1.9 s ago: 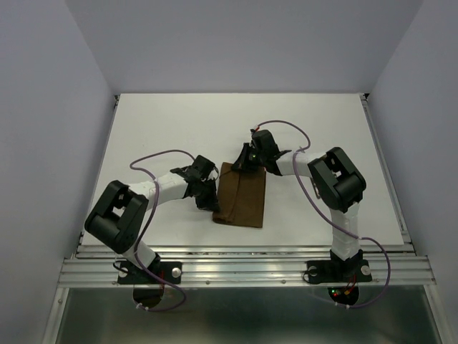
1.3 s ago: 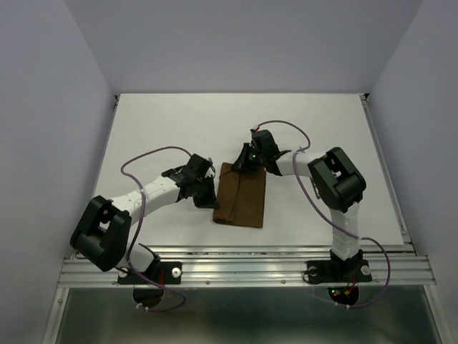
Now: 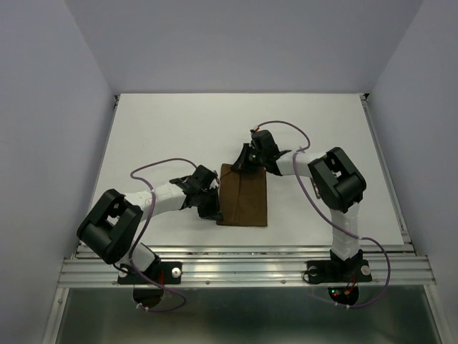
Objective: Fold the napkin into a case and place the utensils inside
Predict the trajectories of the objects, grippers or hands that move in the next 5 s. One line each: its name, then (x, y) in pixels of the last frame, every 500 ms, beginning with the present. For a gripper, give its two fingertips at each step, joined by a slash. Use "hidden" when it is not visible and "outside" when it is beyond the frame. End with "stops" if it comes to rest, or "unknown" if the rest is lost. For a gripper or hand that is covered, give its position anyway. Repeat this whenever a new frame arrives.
brown cloth napkin: (243, 196) (249, 199) (253, 199) (253, 198) (254, 198) (255, 197) (255, 197) (252, 198) (249, 197) stops
robot's left gripper: (222, 219)/(222, 219) (229, 222)/(229, 222) (243, 214)/(243, 214) (236, 168)/(236, 168) (234, 172)/(234, 172) (236, 173)/(236, 173) (237, 173)/(237, 173) (238, 172)/(238, 172) (239, 172)/(239, 172) (237, 174)/(237, 174) (229, 172)/(229, 172)
robot's right gripper: (232, 168)/(232, 168) (236, 148)/(251, 153) (276, 166)/(285, 170) (271, 175)/(280, 177) (266, 177)/(274, 179) (268, 176)/(268, 176) (265, 170)/(265, 170) (249, 169)/(249, 169) (239, 175)/(239, 175) stops

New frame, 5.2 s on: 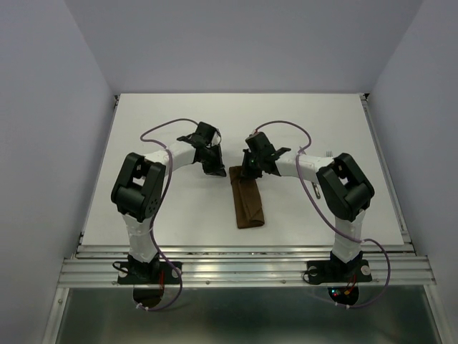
robot's left gripper: (226, 175)/(226, 175) (230, 174)/(230, 174) (230, 174)/(230, 174) (232, 174)/(232, 174) (231, 174)/(231, 174) (226, 175)/(226, 175) (243, 192)/(243, 192) (239, 204)/(239, 204) stops
robot's right gripper: (239, 176)/(239, 176) (238, 175)/(238, 175) (237, 174)/(237, 174) (235, 172)/(235, 172) (235, 175)/(235, 175) (235, 175)/(235, 175) (235, 174)/(235, 174) (230, 170)/(240, 172) (247, 179)/(248, 179) (233, 215)/(233, 215) (239, 221)/(239, 221)

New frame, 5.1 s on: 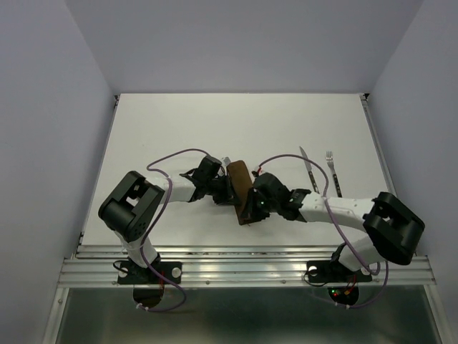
brown cloth napkin: (244, 192) (244, 192) (244, 193) (245, 195) (249, 196) (250, 196) (250, 196) (252, 196) (252, 200) (248, 204) (249, 204)
robot's left gripper: (240, 203)/(240, 203) (240, 203)/(240, 203) (241, 184)/(241, 184) (230, 171)/(230, 171) (231, 178)/(231, 178) (233, 176)/(233, 176) (233, 176)/(233, 176) (234, 176)/(234, 176) (233, 182)/(233, 182) (225, 164)/(225, 164) (222, 165)/(222, 165)
robot's right gripper: (240, 215)/(240, 215) (245, 214)/(245, 214) (244, 216)/(244, 216) (250, 219)/(250, 219) (254, 220)/(254, 220) (253, 168)/(253, 168) (243, 166)/(243, 166) (243, 166)/(243, 166) (247, 174)/(247, 174) (245, 167)/(246, 168) (234, 194)/(236, 194)

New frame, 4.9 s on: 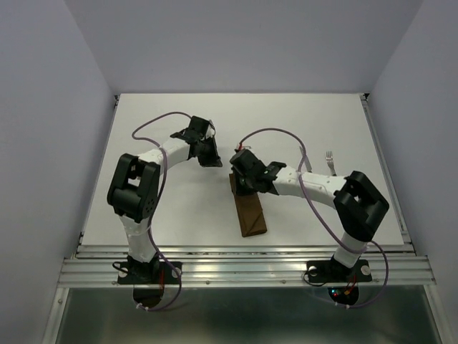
brown cloth napkin: (248, 204) (250, 204) (253, 203) (253, 203) (253, 203) (253, 203) (253, 203) (255, 206) (261, 211) stops
robot's left gripper: (221, 165)/(221, 165) (228, 164)/(228, 164) (223, 169)/(223, 169) (215, 168)/(215, 168) (214, 172)/(214, 172) (215, 172)/(215, 172) (216, 172)/(216, 172) (218, 173)/(218, 173) (220, 176)/(223, 176) (230, 181)/(235, 181) (235, 186)/(235, 186)
robot's right gripper: (234, 191)/(236, 191) (242, 220)/(244, 220) (243, 209)/(249, 208) (229, 184)/(239, 183) (230, 181)/(239, 179) (231, 180)/(236, 178) (234, 180)/(235, 180) (237, 181)/(237, 181) (244, 184)/(244, 184) stops

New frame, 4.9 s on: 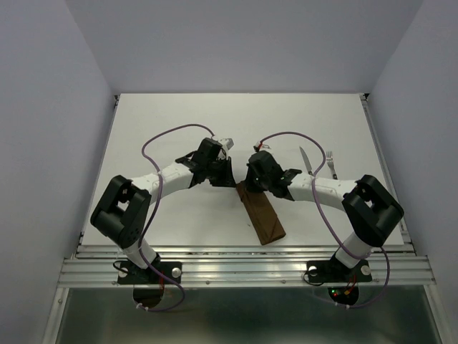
brown cloth napkin: (261, 211) (261, 211) (261, 211) (261, 211) (261, 203) (261, 203) (261, 203) (261, 203) (260, 202) (260, 203) (262, 205)
robot's left gripper: (235, 185)/(235, 185) (234, 191)/(234, 191) (230, 186)/(230, 186) (226, 180)/(226, 180) (225, 176)/(225, 176) (219, 176)/(220, 176) (212, 175)/(213, 174) stops
robot's right gripper: (244, 184)/(244, 184) (239, 186)/(250, 186) (263, 207)/(264, 207) (270, 218)/(271, 219) (273, 202)/(275, 202) (262, 185)/(268, 184) (241, 180)/(250, 178) (234, 185)/(242, 183) (236, 182)/(241, 180) (237, 184)/(242, 183) (241, 184)/(241, 184)

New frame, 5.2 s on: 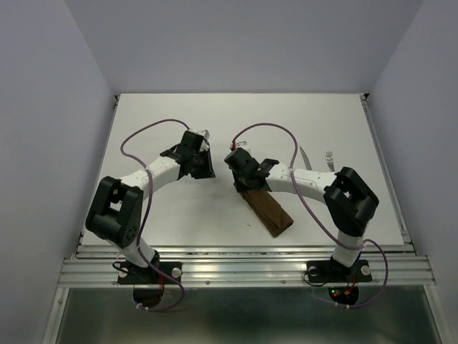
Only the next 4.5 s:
robot's left gripper: (213, 176)/(214, 176) (213, 176)/(215, 176) (223, 185)/(225, 185) (231, 194)/(234, 194) (238, 198)/(238, 198) (241, 194)/(241, 194) (241, 194)/(241, 194) (240, 195)/(240, 195) (245, 192)/(245, 192) (240, 194)/(242, 195)
robot's right gripper: (241, 184)/(241, 184) (237, 192)/(237, 192) (240, 193)/(240, 193) (240, 195)/(240, 195) (239, 195)/(239, 195) (243, 192)/(243, 192) (249, 193)/(249, 193) stops

